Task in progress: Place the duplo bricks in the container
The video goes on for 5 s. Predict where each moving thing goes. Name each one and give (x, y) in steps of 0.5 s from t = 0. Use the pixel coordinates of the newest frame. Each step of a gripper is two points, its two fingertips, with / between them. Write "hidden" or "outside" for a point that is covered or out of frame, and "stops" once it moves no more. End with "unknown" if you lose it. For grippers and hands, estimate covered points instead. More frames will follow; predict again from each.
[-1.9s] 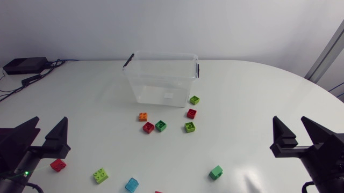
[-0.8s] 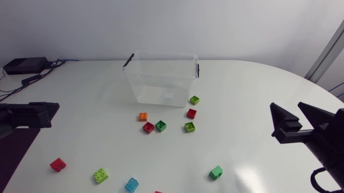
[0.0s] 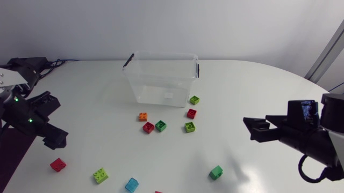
red duplo brick: (58, 165) (58, 165) (58, 165) (58, 162) (54, 147) (66, 111) (95, 81) (125, 65) (140, 67) (145, 82) (150, 96)
green duplo brick: (216, 172) (216, 172) (216, 172) (216, 172) hidden hidden (214, 168) (210, 133) hidden hidden hidden
robot's left gripper: (46, 139)/(66, 151) (52, 157)/(64, 174) (56, 164)/(64, 174) (61, 168)/(64, 172) (57, 152)/(60, 155) (69, 116)/(72, 119) (97, 86)/(101, 89) (128, 61)/(133, 62) (136, 59)/(146, 63) (116, 52)/(133, 60) (96, 105)/(110, 120)
robot's right gripper: (242, 119)/(266, 118) (233, 132)/(256, 125) (223, 144)/(244, 131) (217, 158)/(234, 143) (209, 176)/(223, 160) (212, 181)/(221, 169) (213, 172)/(219, 166) (208, 137)/(215, 132) (203, 106)/(210, 103) (191, 81)/(197, 79) (186, 70)/(192, 68)

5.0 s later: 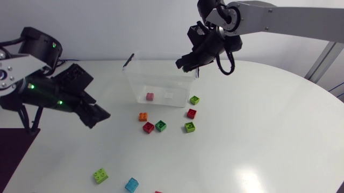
green duplo brick: hidden (179, 93) (162, 100) hidden (162, 100) stops
lime duplo brick: (101, 175) (101, 175) (101, 175) (102, 172) (98, 155) (97, 124) (105, 96) (119, 74) (137, 67) (151, 82) (160, 89)
robot's left gripper: (96, 105)/(110, 120) (94, 147)/(103, 169) (93, 166)/(100, 189) (98, 174)/(102, 188) (95, 164)/(98, 172) (96, 125)/(100, 131) (102, 103)/(107, 108) (116, 74)/(122, 78) (136, 63)/(141, 67) (147, 64)/(154, 68) (135, 57)/(153, 66)
robot's right gripper: (186, 70)/(192, 68) (181, 67)/(196, 61) (175, 105)/(193, 91) (168, 164)/(181, 140) outside/(171, 170) outside/(170, 185) outside/(167, 187) outside/(161, 192) (156, 187)/(161, 178) (167, 139)/(173, 132) (178, 80)/(185, 76)

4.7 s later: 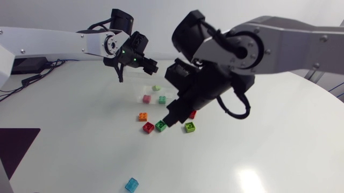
lime duplo brick: (156, 88) (163, 90) (170, 92) (173, 93) (171, 92) stops
red duplo brick: hidden hidden hidden (183, 68) (180, 83) (177, 95) stops
translucent blue duplo brick: (132, 185) (132, 185) (132, 185) (132, 185) (132, 185) (132, 184) (131, 173) (132, 126) (135, 76) (142, 59) (152, 82)
lime duplo brick: (190, 127) (190, 127) (190, 127) (190, 127) (190, 127) (190, 127) (190, 127) hidden (190, 128) (193, 124) (199, 94)
robot's left gripper: (144, 65)/(156, 71) (126, 58)/(146, 69) (117, 114)/(134, 132) (119, 148)/(134, 170) (121, 165)/(135, 187) (119, 176)/outside (125, 182)/(129, 188) (129, 126)/(133, 130) (133, 78)/(138, 80) (140, 58)/(145, 60) (140, 63)/(154, 68)
robot's right gripper: (172, 117)/(179, 111) (177, 75)/(184, 72) (180, 62)/(187, 59) (180, 61)/(186, 59) (177, 66)/(194, 61) (185, 84)/(206, 75) (187, 122)/(206, 111) (185, 132)/(201, 123) (182, 130)/(195, 123) (189, 127)/(195, 124) (195, 93)/(202, 90)

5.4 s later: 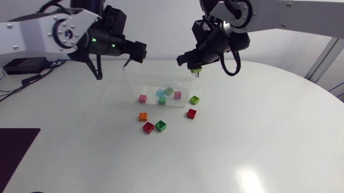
lime duplo brick: (196, 68) (187, 81) (179, 93) (175, 99) stops
red duplo brick: (148, 128) (148, 128) (148, 128) hidden hidden (145, 107) (141, 81) (139, 53) hidden (146, 86) (145, 86)
red duplo brick: (191, 114) (191, 114) (191, 114) (191, 114) (191, 114) (191, 114) (191, 114) (191, 113) (197, 107) (194, 69) (184, 58)
robot's left gripper: (126, 50)/(147, 58) (122, 97)/(140, 110) (132, 117)/(147, 131) (141, 123)/(154, 136) (146, 127)/(154, 135) (144, 114)/(149, 118) (140, 86)/(146, 91) (136, 55)/(143, 58) (142, 58)/(151, 62) (129, 58)/(148, 65) (117, 93)/(134, 102)
robot's right gripper: (190, 68)/(197, 66) (183, 64)/(190, 62) (176, 68)/(192, 64) (189, 67)/(211, 62) (197, 107)/(216, 100) (189, 122)/(203, 113) (189, 120)/(201, 111) (189, 119)/(195, 113) (196, 113)/(201, 108) (193, 77)/(199, 73) (180, 65)/(186, 61)

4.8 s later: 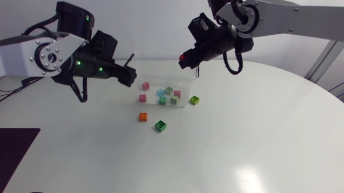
red duplo brick: (184, 58) hidden (177, 89) hidden hidden hidden hidden hidden hidden hidden (177, 91)
orange duplo brick: (143, 117) (143, 117) (143, 117) (135, 100) (127, 84) (122, 69) (128, 62) (133, 56) (138, 58) (152, 92) (154, 96)
green duplo brick: (161, 126) (161, 126) (161, 126) (161, 126) (161, 126) (161, 126) (161, 126) (161, 126) (161, 127) hidden (175, 64)
robot's left gripper: (118, 71)/(137, 80) (121, 106)/(138, 115) (134, 112)/(150, 118) (137, 118)/(151, 122) (139, 116)/(145, 117) (117, 66)/(125, 67) (124, 56)/(131, 57) (131, 57)/(138, 58) (136, 60)/(142, 60) (138, 63)/(153, 65) (122, 57)/(143, 61)
robot's right gripper: (184, 64)/(190, 61) (176, 62)/(182, 59) (175, 68)/(189, 62) (180, 87)/(198, 78) (169, 117)/(185, 105) (163, 136)/(178, 124) (157, 130)/(170, 118) (155, 131)/(165, 122) (159, 129)/(164, 125) (173, 101)/(179, 97) (174, 67)/(181, 64)

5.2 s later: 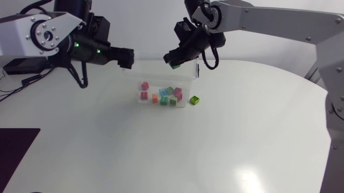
green duplo brick: (175, 64) (167, 95) stops
lime duplo brick: (195, 100) (195, 100) (195, 100) (195, 100) (195, 100) (196, 100) (198, 100) (201, 60) hidden hidden hidden
robot's left gripper: (112, 61)/(135, 66) (93, 64)/(119, 69) (91, 73)/(118, 81) (86, 83)/(114, 92) (85, 85)/(113, 94) (83, 85)/(112, 94) (81, 85)/(110, 95) (79, 84)/(109, 94) (72, 84)/(103, 95) (60, 85)/(93, 96) (23, 79)/(63, 88)
robot's right gripper: (173, 65)/(179, 63) (171, 68)/(185, 64) (199, 68)/(216, 62) (201, 93)/(215, 86) (193, 104)/(205, 97) (191, 107)/(201, 101) (195, 104)/(199, 102) (207, 61)/(213, 58) (174, 61)/(180, 58) (177, 23)/(200, 15) (244, 36)/(275, 27)

